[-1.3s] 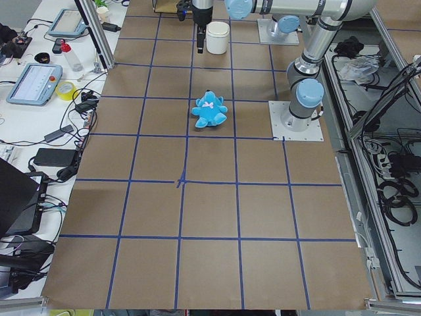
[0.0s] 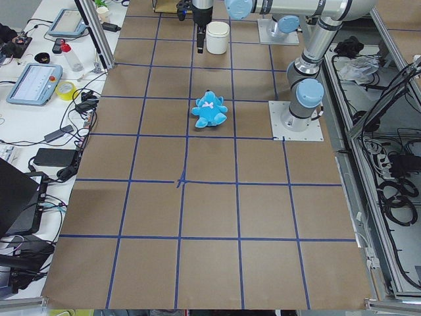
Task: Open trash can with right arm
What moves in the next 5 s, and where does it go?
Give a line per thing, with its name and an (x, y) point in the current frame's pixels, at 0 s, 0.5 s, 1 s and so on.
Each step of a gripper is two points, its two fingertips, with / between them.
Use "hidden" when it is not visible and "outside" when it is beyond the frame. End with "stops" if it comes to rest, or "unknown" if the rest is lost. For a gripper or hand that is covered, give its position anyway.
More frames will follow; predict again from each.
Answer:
right gripper: outside outside outside outside (217, 9)/(218, 8) (217, 5)/(218, 4) (218, 9)/(218, 9) (219, 19)/(219, 18) (220, 26)/(220, 26) (220, 18)/(221, 18) (220, 10)/(221, 10)

